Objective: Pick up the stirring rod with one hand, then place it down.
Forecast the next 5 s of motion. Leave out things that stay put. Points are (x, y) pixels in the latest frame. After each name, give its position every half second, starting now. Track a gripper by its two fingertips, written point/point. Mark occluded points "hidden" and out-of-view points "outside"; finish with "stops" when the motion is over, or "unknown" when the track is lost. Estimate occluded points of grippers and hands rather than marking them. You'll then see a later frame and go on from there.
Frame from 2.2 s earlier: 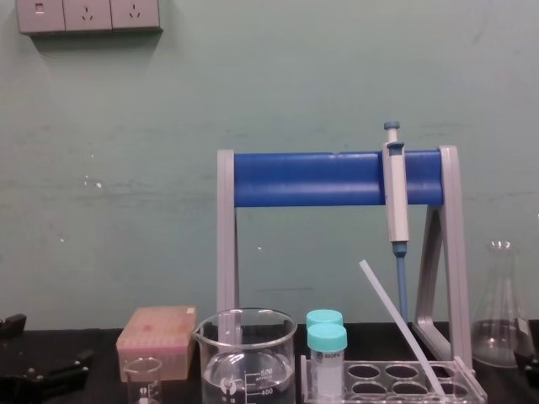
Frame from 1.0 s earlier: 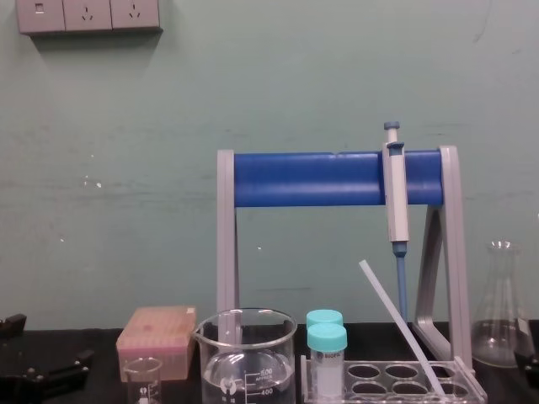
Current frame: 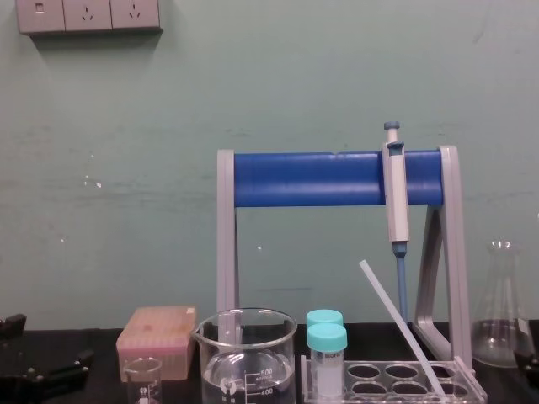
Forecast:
white stirring rod: (407, 335) (407, 335) (407, 335) (407, 335) (407, 335) (407, 335) (407, 335) (407, 335) (410, 327) (415, 269) (428, 191)
right gripper: (519, 359)/(537, 325) (486, 307)/(526, 273) (450, 282)/(500, 251) (410, 298)/(454, 271) (370, 314)/(407, 291) (355, 320)/(386, 301) (356, 318)/(383, 303) (365, 313)/(377, 306) (371, 300)/(379, 295) (379, 233)/(385, 229) (399, 143)/(404, 137)

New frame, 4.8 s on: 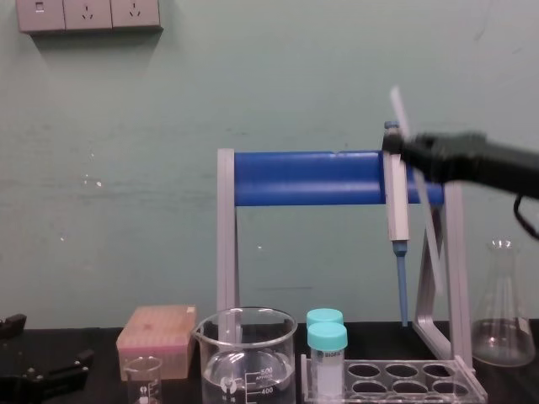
white stirring rod: (419, 190) (441, 191) (442, 199) stops
right gripper: (387, 144)/(392, 139) (417, 141)/(424, 135) (418, 149)/(425, 143) stops

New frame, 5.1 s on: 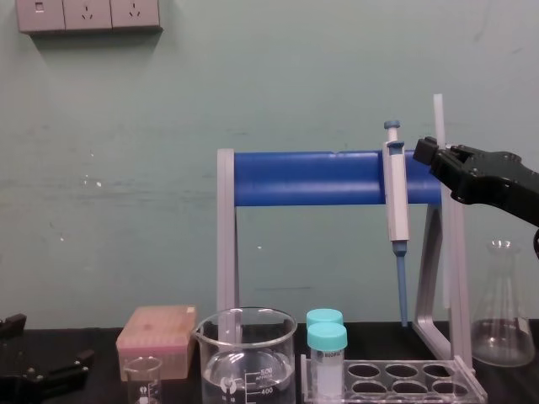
white stirring rod: (443, 201) (445, 212) (439, 247) (437, 274) (430, 302) (421, 314) (413, 326) (408, 333) stops
right gripper: (418, 151)/(424, 146) (418, 160)/(424, 155) (406, 193)/(412, 189) (402, 220)/(408, 215) (394, 256)/(399, 250) (387, 268)/(397, 260) (381, 280)/(395, 271) (374, 288)/(396, 275) (374, 254)/(408, 235) (400, 217)/(440, 196) (448, 259)/(490, 233)

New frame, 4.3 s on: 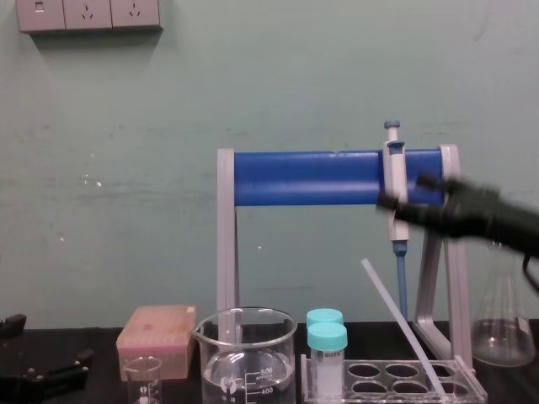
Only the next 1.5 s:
right gripper: (381, 200)/(420, 181) (429, 242)/(470, 218) (477, 284)/(519, 256) (496, 300)/(537, 271)

